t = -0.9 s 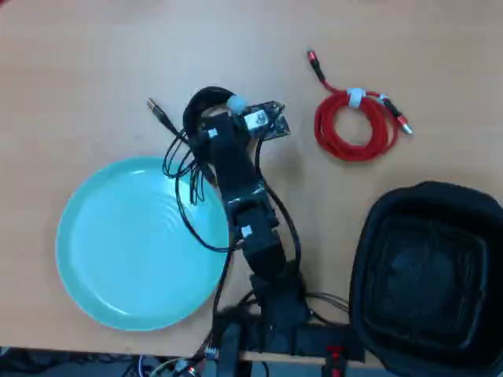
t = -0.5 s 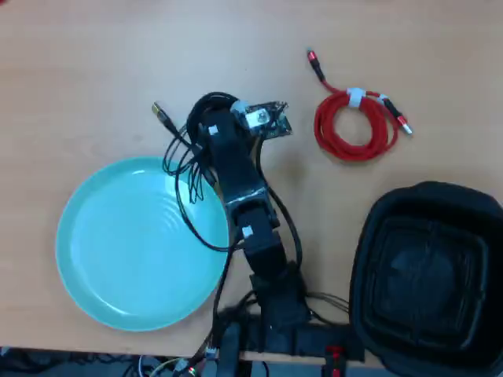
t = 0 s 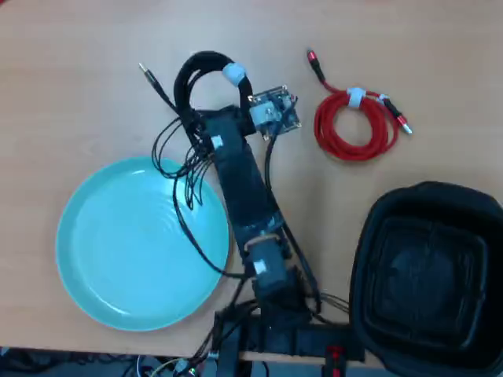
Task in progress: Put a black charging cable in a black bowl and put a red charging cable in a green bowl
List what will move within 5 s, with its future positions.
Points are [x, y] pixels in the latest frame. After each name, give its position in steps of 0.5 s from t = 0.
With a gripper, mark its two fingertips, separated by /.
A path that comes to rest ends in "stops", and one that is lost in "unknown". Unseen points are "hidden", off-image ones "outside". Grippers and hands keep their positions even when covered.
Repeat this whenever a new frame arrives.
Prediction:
black coiled charging cable: [211, 90] [261, 80] [339, 155] [416, 231] [446, 275] [444, 275] [442, 301] [442, 309] stops
black robot gripper: [220, 116]/[224, 127] [266, 112]/[266, 123] [331, 178]/[327, 186] [397, 245]/[388, 249] [424, 287]/[413, 287] [421, 287]/[409, 288] [438, 284]/[407, 288] [386, 180]/[363, 205] [345, 131]/[334, 161] [338, 125]/[330, 153] [345, 130]/[336, 155]

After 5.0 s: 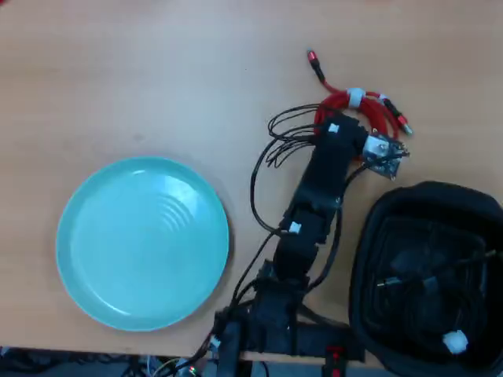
red coiled charging cable: [356, 123] [330, 128] [266, 117] [191, 146] [173, 223] [167, 237] [167, 236] [166, 234] stops
black robot gripper: [345, 130]/[336, 155] [325, 146]/[322, 159] [271, 140]/[272, 152] [204, 159]/[209, 168] [187, 228]/[196, 235] [181, 244]/[191, 250] [178, 244]/[190, 251] [161, 222]/[184, 245] [190, 198]/[204, 224] [234, 178]/[235, 195] [250, 154]/[253, 165]

